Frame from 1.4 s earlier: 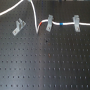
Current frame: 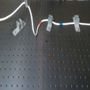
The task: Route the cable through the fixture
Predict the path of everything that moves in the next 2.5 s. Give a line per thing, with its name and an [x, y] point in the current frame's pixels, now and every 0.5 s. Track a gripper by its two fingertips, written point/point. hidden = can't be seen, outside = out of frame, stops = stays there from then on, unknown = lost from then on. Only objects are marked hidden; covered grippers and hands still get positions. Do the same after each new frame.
white cable: [37, 31] [37, 30] [37, 28] [38, 26] [39, 24] [40, 23]
robot gripper: [27, 7]/[28, 6] [23, 10]/[24, 8] [20, 14]/[21, 12] [17, 17]/[18, 15] [15, 19]/[17, 17] [15, 20]/[16, 19]

